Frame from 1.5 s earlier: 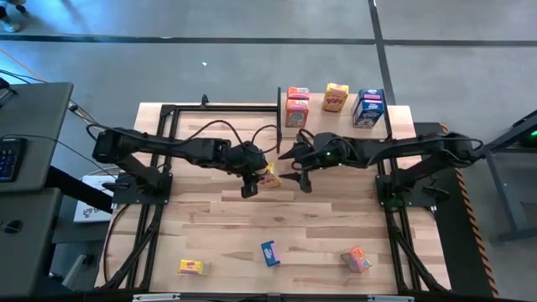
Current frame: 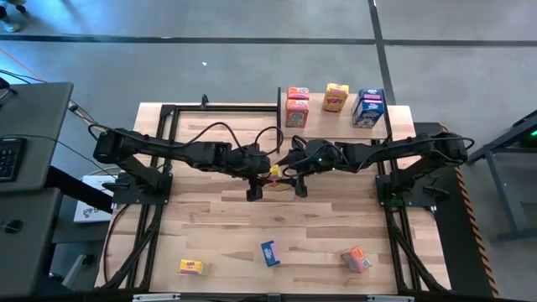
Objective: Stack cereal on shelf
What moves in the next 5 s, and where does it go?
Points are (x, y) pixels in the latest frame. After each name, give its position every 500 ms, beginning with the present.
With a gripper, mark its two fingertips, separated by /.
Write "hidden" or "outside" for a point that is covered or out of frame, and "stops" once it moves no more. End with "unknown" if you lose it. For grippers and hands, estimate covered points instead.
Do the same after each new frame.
yellow Pops cereal box: (277, 178) (277, 178) (278, 178) (278, 178) (279, 178) (285, 174) (300, 158) (321, 145) (330, 141) (333, 135) (334, 127)
robot's left gripper: (272, 172)/(272, 181) (272, 172)/(272, 181) (273, 171)/(273, 181) (273, 170)/(274, 183) (273, 169)/(274, 183) (271, 164)/(272, 179) (267, 160)/(268, 175) (261, 156)/(262, 171) (257, 155)/(258, 171) stops
robot's right gripper: (276, 181)/(275, 166) (276, 179)/(275, 168) (276, 178)/(275, 169) (276, 178)/(275, 168) (277, 178)/(277, 169) (283, 176)/(283, 166) (302, 159)/(303, 148) (325, 145)/(328, 135) (331, 144)/(336, 135) (337, 134)/(343, 127) (335, 128)/(342, 122)

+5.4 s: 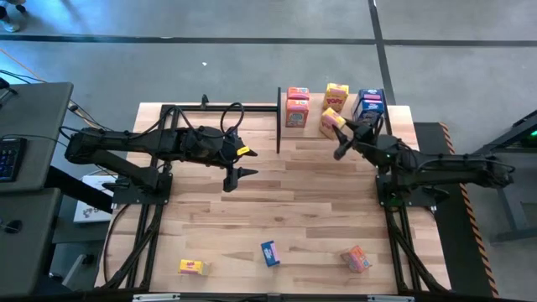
robot's right gripper: (332, 124)/(340, 118) (334, 120)/(342, 114) (333, 120)/(341, 114) (332, 121)/(342, 113) (333, 119)/(343, 111) (339, 112)/(350, 105) (341, 117)/(348, 108) (333, 131)/(337, 121) (325, 150)/(329, 141) (324, 149)/(332, 141) (318, 146)/(327, 139)

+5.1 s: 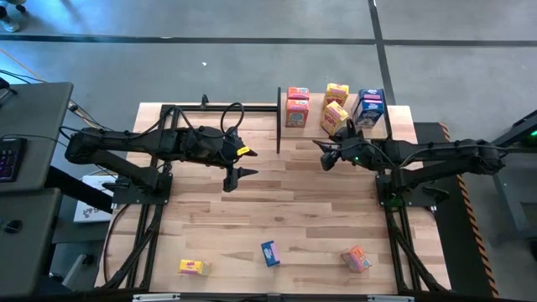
robot's right gripper: (319, 144)/(328, 137) (322, 137)/(332, 131) (325, 131)/(335, 126) (326, 130)/(336, 125) (321, 139)/(330, 133) (313, 141)/(320, 133) (318, 142)/(323, 132) (324, 142)/(334, 135) (324, 138)/(335, 132) (327, 131)/(338, 127) (329, 127)/(341, 122)

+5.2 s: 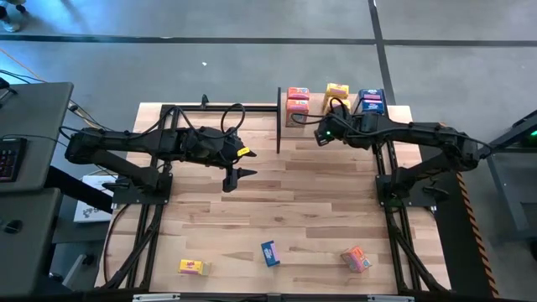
robot's left gripper: (256, 156)/(257, 171) (255, 156)/(256, 172) (255, 156)/(256, 172) (250, 151)/(251, 167) (237, 148)/(238, 164) (227, 152)/(228, 167) (218, 161)/(218, 176) (216, 165)/(216, 179) (217, 168)/(217, 182) stops
robot's right gripper: (328, 126)/(340, 121) (328, 123)/(340, 119) (324, 130)/(336, 125) (320, 130)/(330, 123) (317, 130)/(328, 123) (317, 130)/(328, 123) (313, 133)/(324, 126) (302, 148)/(310, 140) (290, 165)/(296, 155) (286, 178)/(289, 166) (287, 189)/(288, 177)

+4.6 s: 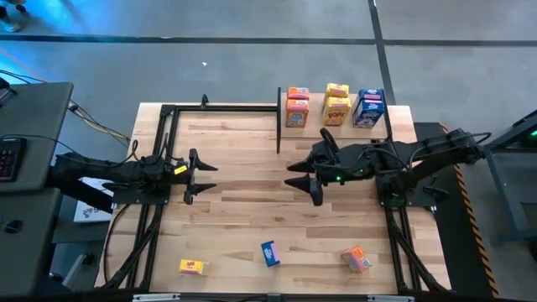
robot's right gripper: (286, 180)/(288, 169) (288, 192)/(288, 180) (277, 202)/(280, 187) (271, 215)/(279, 205) (274, 221)/(284, 212) (269, 237)/(279, 228) (266, 255)/(277, 245) (263, 260)/(276, 249) (266, 260)/(278, 249) (271, 257)/(278, 250) (272, 255)/(278, 248)

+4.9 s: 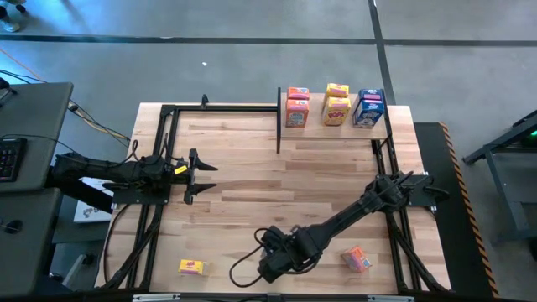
blue cereal box: hidden hidden hidden hidden hidden (340, 184) (341, 186) (342, 190) (343, 195) stops
robot's right gripper: (271, 257)/(277, 249) (283, 244)/(287, 235) (294, 235)/(296, 224) (296, 211)/(298, 200) (316, 188)/(318, 178) (336, 187)/(339, 179) (340, 191)/(344, 184) (340, 192)/(344, 186) (341, 196)/(346, 191) (342, 201)/(350, 192) (343, 195)/(352, 186)

